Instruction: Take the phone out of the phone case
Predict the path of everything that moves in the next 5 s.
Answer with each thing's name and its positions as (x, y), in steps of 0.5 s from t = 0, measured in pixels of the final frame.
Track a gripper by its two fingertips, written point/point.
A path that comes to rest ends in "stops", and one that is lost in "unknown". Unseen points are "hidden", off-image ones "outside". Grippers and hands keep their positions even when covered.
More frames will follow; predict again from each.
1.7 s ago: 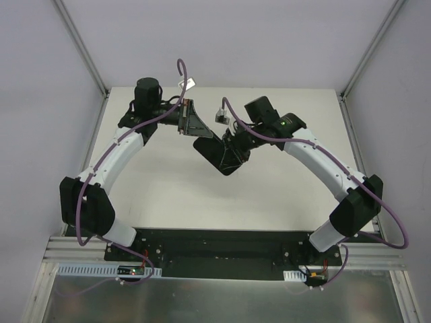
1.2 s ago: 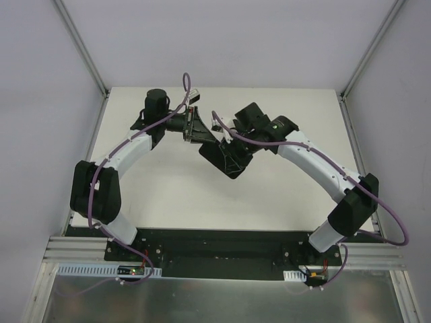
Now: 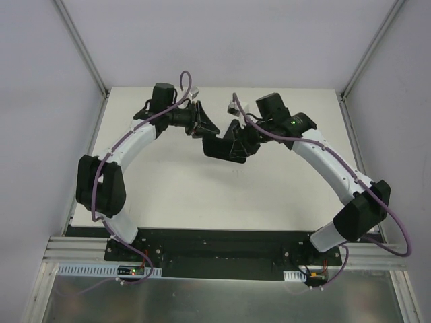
black smartphone: (225, 149) (227, 141) (229, 135) (231, 132) (235, 133) (240, 136) (238, 135) (230, 133) (229, 133) (228, 134) (228, 141)
black phone case: (225, 149) (227, 141) (229, 135) (231, 132) (235, 133) (240, 136) (238, 135) (230, 133) (229, 133) (228, 134) (228, 141)
left gripper: (220, 131)/(214, 137) (214, 134)/(211, 137) (211, 141)/(209, 143) (214, 144)/(211, 147) (219, 146)/(216, 150) (221, 156)/(218, 161) (214, 151)/(212, 158) (203, 135)/(203, 146) (213, 130)/(211, 133) (222, 131)/(220, 133) (223, 138)/(220, 140)
right gripper: (230, 155)/(234, 157) (234, 148)/(237, 151) (237, 142)/(239, 144) (239, 139)/(241, 142) (243, 139)/(245, 142) (247, 140)/(250, 142) (244, 137)/(246, 140) (235, 135)/(237, 137) (234, 135)/(236, 138) (233, 137)/(235, 140) (234, 143)/(236, 145)

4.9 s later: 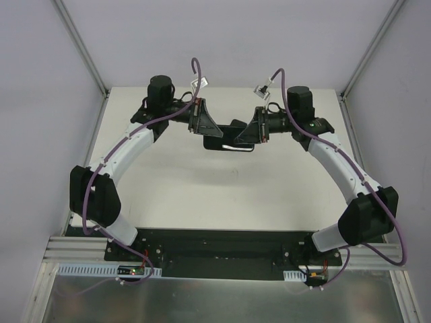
black smartphone: (229, 138) (223, 159) (217, 167) (215, 166) (217, 162) (220, 155) (222, 150) (224, 149) (224, 148) (225, 149) (232, 154)
black phone case: (229, 138) (223, 159) (217, 167) (215, 166) (217, 162) (220, 155) (222, 150) (224, 149) (224, 148) (225, 149) (232, 154)
left gripper: (224, 135)/(221, 137) (219, 155)/(215, 156) (216, 164)/(211, 164) (214, 163)/(210, 163) (214, 153)/(211, 154) (215, 137)/(213, 139) (216, 129)/(214, 131) (218, 127)/(216, 131) (218, 128)/(216, 131) (220, 130)/(218, 132) (226, 132)/(223, 136)
right gripper: (234, 141)/(236, 143) (233, 159)/(237, 161) (231, 173)/(236, 173) (227, 177)/(232, 177) (227, 173)/(231, 174) (230, 166)/(233, 168) (232, 163)/(235, 164) (232, 161)/(236, 163) (232, 161)/(236, 163) (233, 162)/(237, 163) (239, 166)/(243, 167)

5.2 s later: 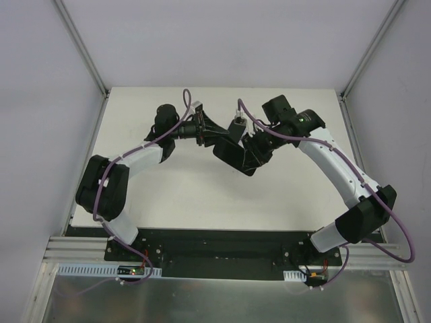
black smartphone: (235, 156) (233, 155) (230, 153) (230, 142) (231, 136) (230, 135) (230, 141) (231, 146) (230, 150) (234, 152) (234, 153)
black phone case: (235, 156) (233, 155) (230, 153) (230, 142) (231, 136) (230, 135) (230, 141) (231, 146) (230, 150) (234, 152) (234, 153)
left gripper: (230, 133)/(226, 139) (230, 132)/(227, 136) (228, 130)/(226, 133) (200, 120)/(199, 123) (201, 131)/(202, 141) (205, 140)/(207, 155) (211, 142)/(211, 155) (212, 145)/(212, 153) (212, 150)/(210, 156) stops
right gripper: (242, 168)/(246, 169) (241, 168)/(244, 169) (238, 166)/(242, 168) (238, 157)/(240, 158) (237, 151)/(240, 153) (237, 150)/(239, 152) (238, 156)/(240, 158) (239, 161)/(241, 163) (238, 163)/(241, 165) (242, 163)/(245, 165) (242, 162)/(244, 164)

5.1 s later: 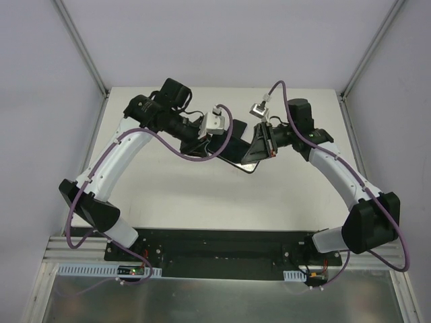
black smartphone: (234, 153) (232, 147) (233, 146) (233, 146) (233, 145) (235, 145) (237, 145) (237, 148) (235, 161) (230, 170) (227, 170)
black phone case: (234, 153) (232, 147) (233, 146) (233, 146) (233, 145) (235, 145) (237, 145) (237, 148) (235, 161) (230, 170) (227, 170)
left gripper: (212, 151)/(208, 157) (205, 130)/(207, 153) (209, 139)/(208, 145) (214, 137)/(212, 140) (219, 133)/(217, 136) (223, 135)/(221, 138) (227, 136)/(225, 139) (232, 140)/(230, 143) (234, 155)/(230, 156) (229, 169)/(224, 169) (226, 173)/(222, 171)
right gripper: (241, 161)/(244, 164) (238, 159)/(240, 161) (238, 158)/(241, 160) (239, 157)/(241, 160) (239, 157)/(242, 159) (240, 157)/(243, 159) (242, 157)/(244, 159) (242, 159)/(245, 161) (241, 157)/(243, 159) (236, 151)/(238, 153) (229, 150)/(232, 153)

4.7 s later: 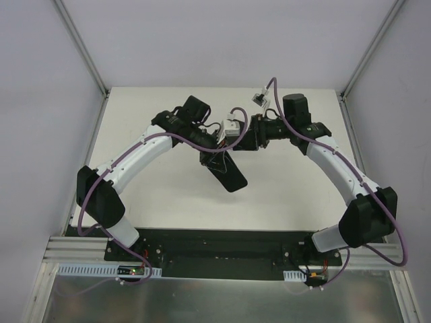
black smartphone: (227, 170) (226, 170) (225, 171) (214, 169) (204, 166) (198, 168) (201, 172) (220, 176) (240, 179) (247, 180) (247, 180)
black phone case: (227, 170) (226, 170) (225, 170) (240, 162) (256, 155) (267, 163) (273, 171) stops
left gripper: (226, 172)/(222, 171) (226, 173)/(222, 172) (224, 173)/(220, 172) (214, 170)/(210, 169) (204, 167)/(200, 167) (198, 167)/(194, 168) (202, 167)/(198, 169) (221, 169)/(217, 171) (241, 170)/(237, 172) (250, 155)/(242, 166) (252, 131)/(239, 154)
right gripper: (233, 147)/(235, 150) (226, 153)/(229, 155) (222, 157)/(226, 159) (239, 150)/(241, 152) (255, 142)/(258, 145) (265, 151)/(268, 154) (271, 160)/(276, 164) (274, 163)/(286, 167) (278, 166)/(295, 171) (281, 167)/(300, 172) (283, 165)/(302, 170)

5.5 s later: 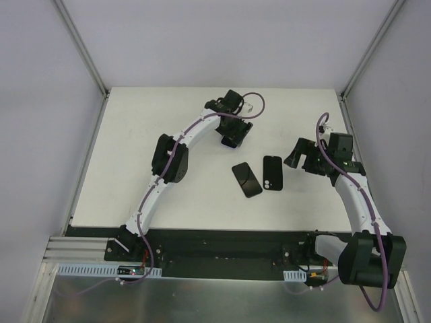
phone with lavender case: (234, 134) (235, 134) (237, 135) (242, 137) (242, 137) (243, 137) (244, 137) (244, 136) (243, 136) (226, 147) (205, 161)
left gripper: (252, 125)/(239, 146) (250, 127)/(239, 146) (246, 131)/(236, 148) (223, 147)/(205, 168) (244, 125)/(227, 143) (255, 123)/(236, 133) (256, 136)/(233, 136) (255, 142)/(232, 137) (254, 144)/(232, 139) (235, 156)/(215, 147) (211, 169)/(192, 157)
right gripper: (284, 163)/(303, 169) (285, 163)/(303, 169) (285, 163)/(303, 169) (283, 163)/(300, 168) (279, 152)/(295, 156) (279, 150)/(295, 154) (282, 154)/(299, 159) stops

